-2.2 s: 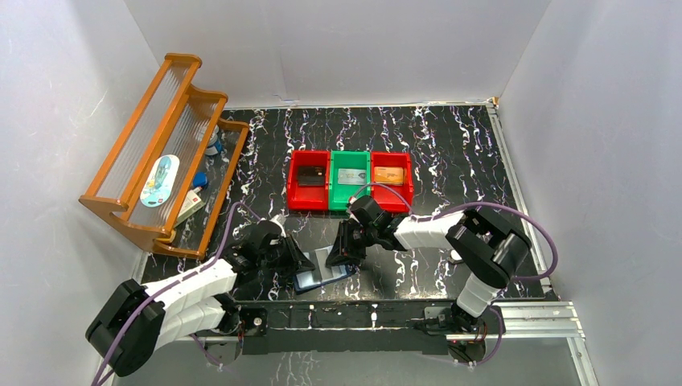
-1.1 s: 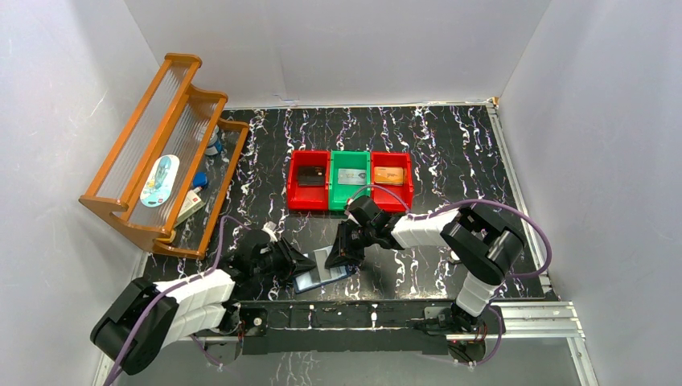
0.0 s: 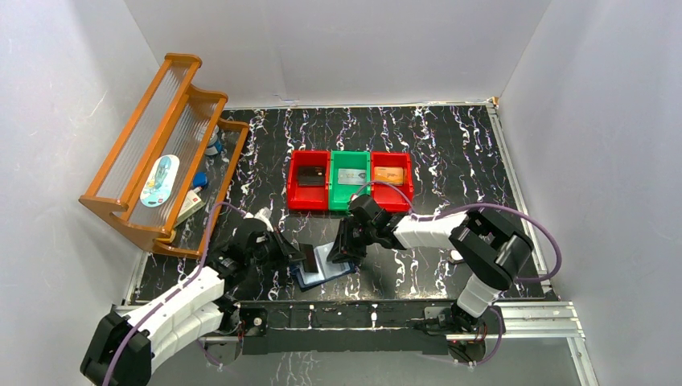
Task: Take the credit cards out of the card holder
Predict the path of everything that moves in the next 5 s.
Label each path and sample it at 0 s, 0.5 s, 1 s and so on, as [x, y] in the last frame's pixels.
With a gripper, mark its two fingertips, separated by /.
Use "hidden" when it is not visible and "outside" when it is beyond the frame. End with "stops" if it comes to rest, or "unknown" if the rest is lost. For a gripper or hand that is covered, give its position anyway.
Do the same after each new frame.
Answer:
black credit card: [308, 258] [311, 253] [314, 250] [315, 250] [317, 251] [317, 250] [314, 249] [306, 230] [297, 198] hidden [311, 180]
robot's left gripper: [305, 256]/[305, 256] [305, 252]/[305, 252] [311, 247]/[311, 247] [312, 247]/[312, 247] [314, 249]/[314, 249] [316, 249]/[317, 248] [315, 250]/[315, 250] [302, 220]/[302, 220] [299, 189]/[299, 189] [303, 173]/[303, 173] [305, 173]/[305, 173]
robot's right gripper: [328, 258]/[334, 260] [322, 248]/[333, 252] [314, 248]/[323, 252] [315, 247]/[326, 253] [317, 245]/[325, 251] [316, 245]/[323, 250] [317, 245]/[325, 252] [330, 237]/[341, 244] [341, 235]/[352, 243] [348, 233]/[359, 241] [352, 232]/[363, 241]

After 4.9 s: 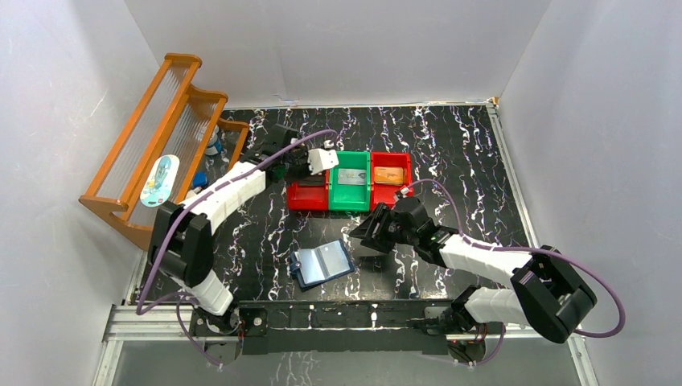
robot's left gripper: [304, 171]/[304, 171] [306, 170]/[306, 170] [308, 168]/[308, 168] [309, 169]/[309, 169] [309, 169]/[310, 174] [306, 159]/[311, 173] [283, 178]/[306, 193] [268, 223]/[295, 219] [288, 262]/[308, 253] [294, 266]/[305, 261] [297, 262]/[301, 260]
robot's right gripper: [351, 233]/[362, 242] [353, 231]/[364, 241] [358, 232]/[369, 242] [360, 232]/[371, 243] [360, 232]/[372, 242] [360, 232]/[371, 243] [359, 230]/[369, 240] [345, 239]/[357, 247] [334, 248]/[348, 254] [332, 250]/[345, 255] [329, 250]/[342, 254]

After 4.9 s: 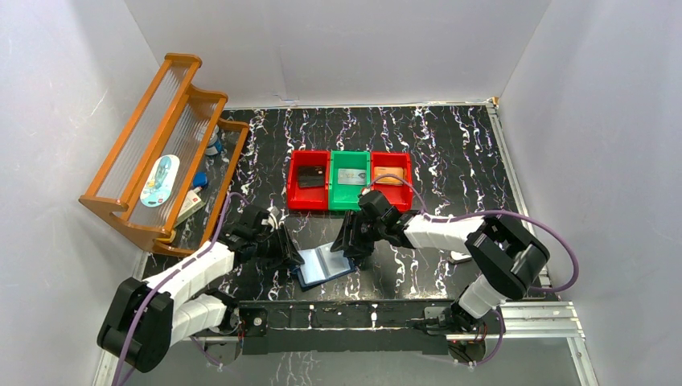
robot's right gripper: [331, 250]/[344, 255] [330, 251]/[343, 255] [329, 251]/[343, 255] [327, 252]/[341, 255] [324, 253]/[338, 255] [330, 249]/[344, 251] [330, 254]/[343, 255] [319, 251]/[330, 252] [304, 253]/[314, 256] [300, 255]/[312, 259] [326, 244]/[342, 248]

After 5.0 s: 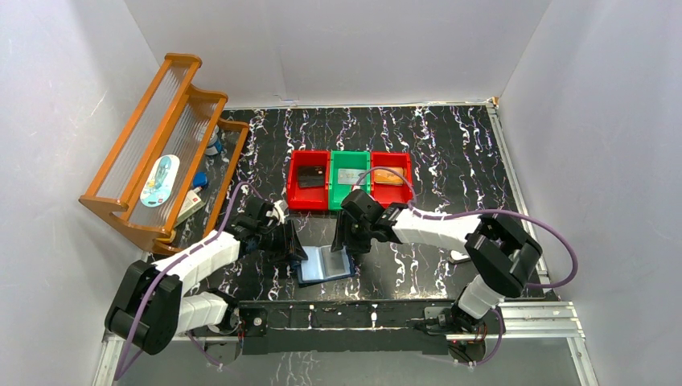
robot's right gripper: [332, 250]/[347, 252] [331, 253]/[346, 256] [330, 254]/[344, 256] [320, 251]/[333, 254] [329, 251]/[344, 253] [331, 253]/[346, 255] [326, 254]/[340, 256] [324, 254]/[339, 256] [316, 253]/[334, 254] [305, 253]/[323, 254] [298, 255]/[313, 257]

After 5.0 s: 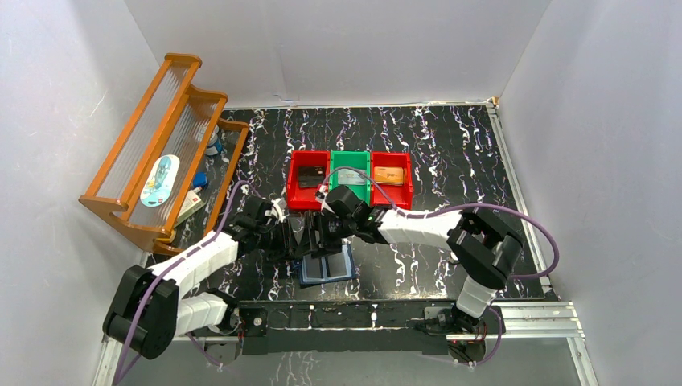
robot's right gripper: [296, 255]/[312, 256] [309, 247]/[324, 249] [317, 248]/[329, 251] [315, 257]/[323, 260] [317, 259]/[325, 262] [318, 259]/[327, 262] [320, 262]/[323, 263] [323, 263]/[323, 263] [325, 260]/[325, 260] stops

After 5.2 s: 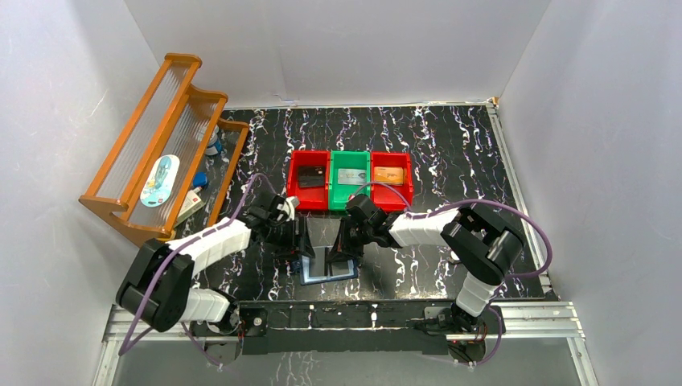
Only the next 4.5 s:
robot's left gripper: [299, 258]/[314, 256] [296, 257]/[311, 258] [298, 258]/[310, 260] [300, 259]/[308, 260] [301, 259]/[306, 260] [301, 259]/[306, 259] [301, 258]/[306, 259] [293, 256]/[310, 259] [316, 256]/[326, 257] [318, 267]/[322, 267]

